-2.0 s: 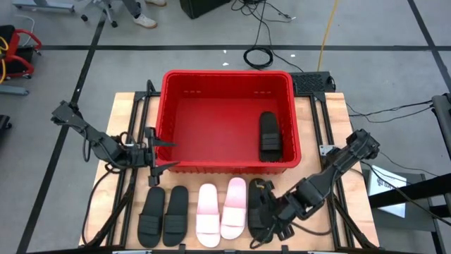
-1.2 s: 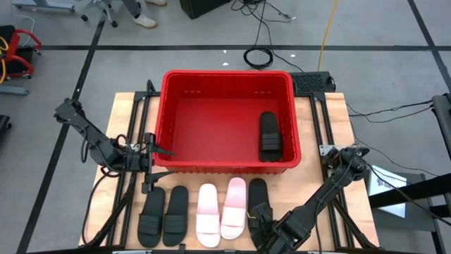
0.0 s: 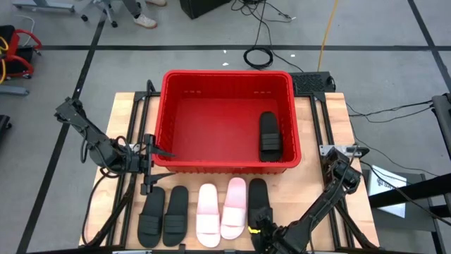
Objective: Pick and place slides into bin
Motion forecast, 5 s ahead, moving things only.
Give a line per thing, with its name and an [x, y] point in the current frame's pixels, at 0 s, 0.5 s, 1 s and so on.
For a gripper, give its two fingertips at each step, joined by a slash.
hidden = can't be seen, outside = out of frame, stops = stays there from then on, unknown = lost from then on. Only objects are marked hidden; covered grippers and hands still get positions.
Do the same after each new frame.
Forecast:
black slide sandal: [260, 210] [262, 207] [262, 205] [260, 205] [259, 205] [260, 206] [262, 209] [261, 210] [260, 211] [259, 196] [258, 171]
robot's right gripper: [258, 229]/[255, 221] [262, 222]/[260, 214] [263, 214]/[261, 206] [259, 215]/[258, 211] [258, 214]/[258, 214] [260, 213]/[260, 213] [262, 212]/[262, 212] [258, 212]/[258, 212] [259, 211]/[259, 211] [263, 207]/[263, 207] [265, 186]/[265, 186]

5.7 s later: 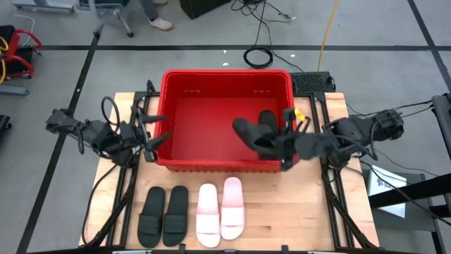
black slide sandal: [256, 137] [264, 115] [268, 107] [269, 107] [269, 111] [270, 112] [271, 114] stops
robot's left gripper: [167, 115]/[172, 131] [167, 95]/[173, 109] [170, 78]/[176, 91] [179, 72]/[183, 84] [180, 74]/[184, 86] [181, 75]/[184, 88] [181, 76]/[184, 89] [181, 76]/[184, 89] [181, 76]/[184, 89] [180, 77]/[183, 90] [185, 93]/[185, 107]
robot's right gripper: [263, 135]/[263, 135] [265, 108]/[265, 108] [264, 99]/[264, 99] [269, 101]/[269, 101] [269, 104]/[269, 104] [271, 112]/[271, 112] [272, 112]/[272, 109] [275, 120]/[275, 111] [271, 120]/[271, 112] [266, 114]/[267, 106] [260, 111]/[262, 102]

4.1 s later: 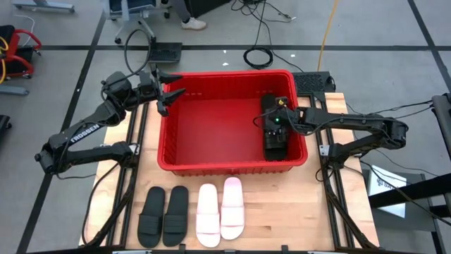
robot's left gripper: [181, 76]/[184, 90] [179, 78]/[182, 91] [186, 96]/[187, 110] [190, 112]/[191, 127] [187, 130]/[188, 146] [186, 146]/[187, 162] [182, 161]/[183, 177] [182, 171]/[182, 188] [178, 178]/[177, 196] stops
robot's right gripper: [270, 120]/[270, 111] [264, 114]/[265, 105] [260, 111]/[263, 102] [256, 126]/[259, 116] [257, 151]/[258, 140] [249, 178]/[249, 166] [249, 192]/[250, 180] [236, 208]/[237, 197] [235, 208]/[236, 197] [235, 213]/[234, 202] [238, 209]/[237, 200]

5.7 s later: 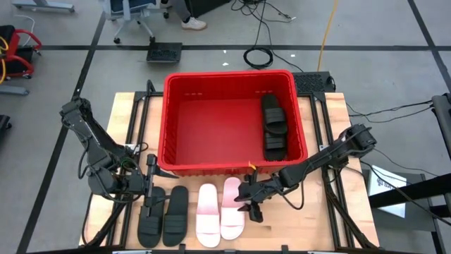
pink slide sandal: [233, 208] [233, 209] [233, 209] [233, 210] [233, 209] [233, 214] [231, 213] [237, 194] [243, 159] [250, 125] [249, 116]
robot's left gripper: [178, 178]/[177, 196] [178, 178]/[177, 196] [178, 178]/[177, 196] [178, 178]/[177, 196] [178, 178]/[177, 196] [178, 178]/[177, 196] [178, 178]/[177, 196] [178, 175]/[177, 192] [183, 161]/[185, 178] [185, 138]/[190, 153] [188, 123]/[193, 138]
robot's right gripper: [237, 210]/[236, 202] [234, 217]/[233, 209] [233, 216]/[233, 212] [234, 215]/[234, 215] [234, 216]/[234, 216] [236, 224]/[236, 224] [238, 227]/[238, 226] [245, 205]/[245, 205] [251, 168]/[251, 168] [255, 134]/[255, 134] [252, 121]/[252, 121]

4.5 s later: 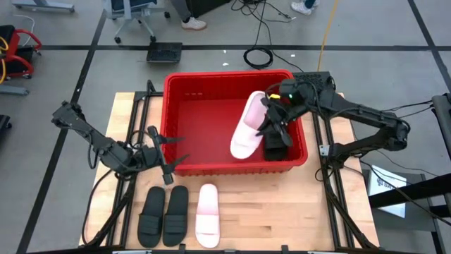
pink slide sandal: [250, 125] [249, 116] [248, 114] [247, 115] [247, 121] [246, 126] [248, 132] [249, 137] [248, 140] stops
robot's left gripper: [185, 138]/[190, 153] [188, 123]/[193, 138] [189, 103]/[194, 117] [189, 92]/[194, 106] stops
robot's right gripper: [255, 134]/[255, 134] [252, 121]/[252, 121] [251, 116]/[251, 116] [248, 120]/[248, 120] [247, 125]/[247, 124] [247, 130]/[247, 129] [249, 134]/[249, 134] [250, 140]/[250, 140] [250, 141]/[249, 141] [249, 147]/[249, 147] [250, 146]/[249, 145]

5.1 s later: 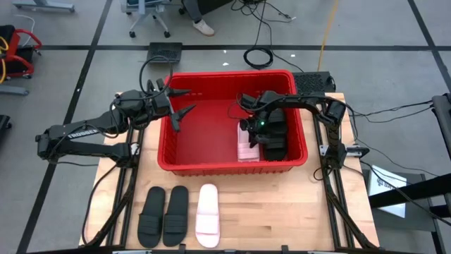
robot's left gripper: [190, 90]/[195, 104] [190, 90]/[195, 104] [190, 91]/[195, 104] [190, 91]/[195, 104] [190, 91]/[195, 104] [190, 91]/[195, 105] [189, 91]/[195, 105] [187, 106]/[190, 121] [185, 121]/[188, 137] [184, 140]/[184, 156] [186, 159]/[185, 176]
robot's right gripper: [249, 146]/[248, 144] [250, 144]/[248, 140] [248, 141]/[246, 137] [247, 145]/[245, 141] [245, 137]/[244, 133] [242, 118]/[242, 113] [237, 99]/[238, 93] [231, 102]/[232, 95] [220, 133]/[219, 125] [221, 171]/[217, 163] [223, 191]/[219, 182]

